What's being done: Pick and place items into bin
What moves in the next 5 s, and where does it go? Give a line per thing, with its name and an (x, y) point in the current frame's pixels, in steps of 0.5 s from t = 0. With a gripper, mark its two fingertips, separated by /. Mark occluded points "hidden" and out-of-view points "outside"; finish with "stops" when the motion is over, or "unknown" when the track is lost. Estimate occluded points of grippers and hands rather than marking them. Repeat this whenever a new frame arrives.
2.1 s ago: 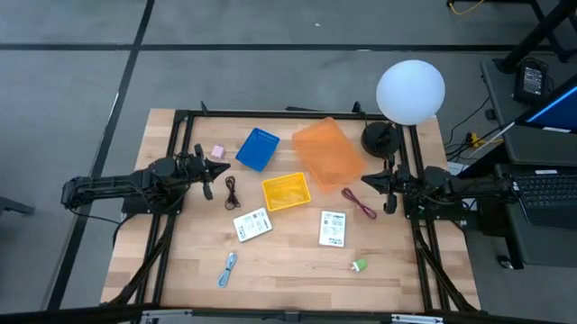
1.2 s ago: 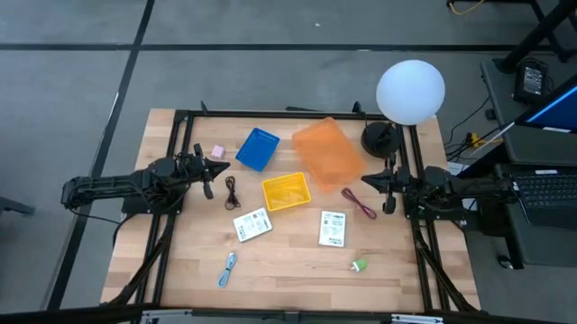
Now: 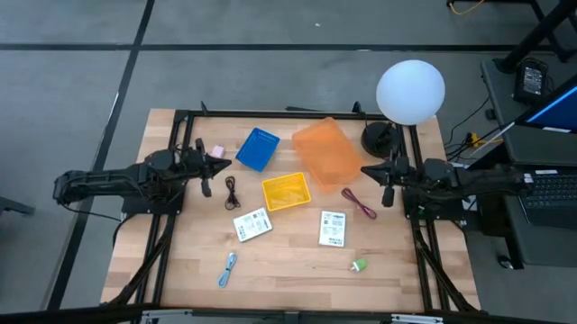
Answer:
maroon coiled cable: (359, 203) (359, 203) (359, 203) (359, 203) (359, 203) (359, 203) (358, 204) (357, 204) (354, 202) (350, 198) (346, 195)
robot's left gripper: (233, 161)/(233, 161) (246, 172)/(246, 172) (249, 182)/(249, 182) stops
robot's right gripper: (361, 169)/(361, 169) (355, 175)/(355, 175) (359, 194)/(359, 194) (361, 201)/(361, 201) (361, 203)/(362, 200) (360, 209)/(365, 201) (359, 211)/(364, 202) (360, 209)/(363, 204) (361, 207)/(361, 207) (355, 203)/(355, 203) (341, 201)/(341, 201)

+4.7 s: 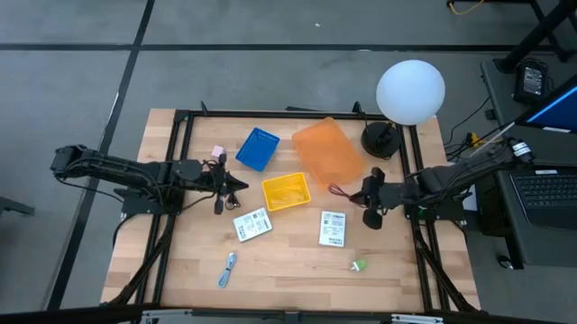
maroon coiled cable: (348, 196) (345, 194) (342, 192) (334, 193) (310, 189) (293, 188) (292, 187) (291, 186) (285, 190) stops
robot's right gripper: (350, 199)/(350, 199) (340, 200)/(340, 200) (341, 198)/(341, 198) (335, 196)/(335, 196) (311, 192)/(311, 192) (295, 189)/(295, 189) (297, 182)/(297, 182) (296, 185)/(296, 185) (289, 193)/(289, 193) stops

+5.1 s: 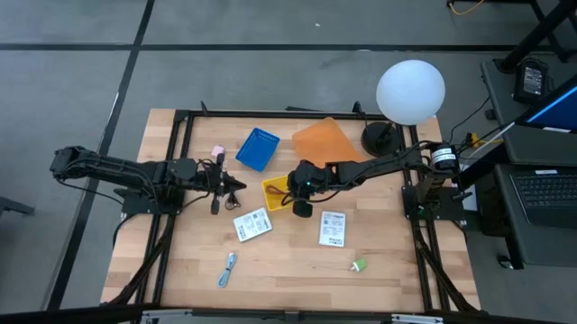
robot's left gripper: (247, 186)/(247, 186) (247, 186)/(247, 187) (247, 186)/(247, 187) (247, 189)/(247, 189) (245, 170)/(245, 171) (240, 157)/(240, 157) (231, 140)/(231, 140) (222, 141)/(224, 142) (217, 141)/(224, 145) (216, 143)/(226, 148) (214, 150)/(222, 155)
robot's right gripper: (287, 194)/(288, 191) (285, 192)/(286, 188) (285, 185)/(285, 184) (298, 175)/(298, 175) (306, 159)/(306, 159) (306, 157)/(306, 157) (308, 152)/(309, 152) stops

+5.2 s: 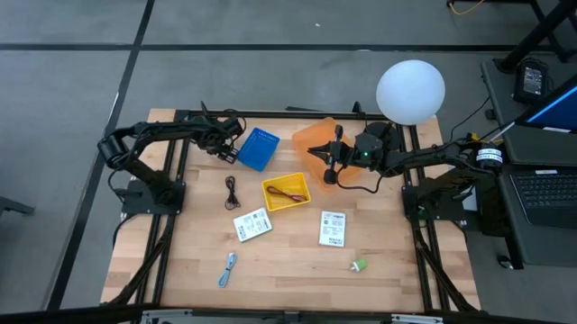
pink charger plug: hidden (218, 152) hidden hidden hidden hidden (234, 141) (241, 146) (245, 147) (249, 144) (252, 140)
robot's left gripper: (212, 149)/(221, 154) (213, 149)/(222, 154) (213, 152)/(222, 156) (211, 155)/(216, 158) (212, 155)/(216, 158) (214, 145)/(219, 148) (234, 139)/(238, 144) (248, 150)/(249, 156) (249, 148)/(251, 154) (258, 144)/(260, 150) (255, 142)/(257, 147)

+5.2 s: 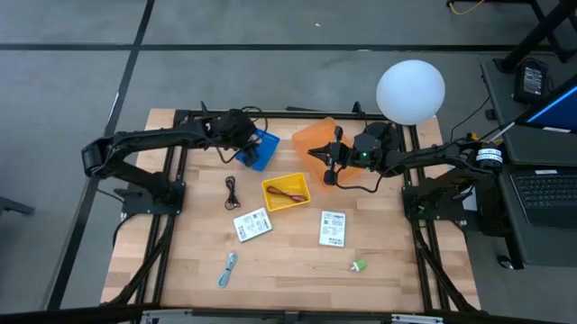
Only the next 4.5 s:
pink charger plug: (253, 139) hidden hidden hidden hidden hidden hidden hidden (261, 154) (261, 154)
robot's left gripper: (255, 140)/(258, 145) (255, 144)/(258, 149) (257, 148)/(260, 153) (258, 151)/(261, 157) (259, 146)/(263, 153) (266, 141)/(269, 148) (263, 138)/(265, 144) (261, 154)/(262, 155) (260, 176)/(260, 176) (259, 186)/(259, 186)
robot's right gripper: (308, 152)/(308, 152) (308, 153)/(309, 152) (308, 153)/(309, 152) (309, 153)/(309, 152) (308, 153)/(309, 152) (308, 153)/(309, 153) (309, 155)/(309, 155) (309, 156)/(309, 155) (309, 156)/(309, 156) (305, 166)/(305, 166)

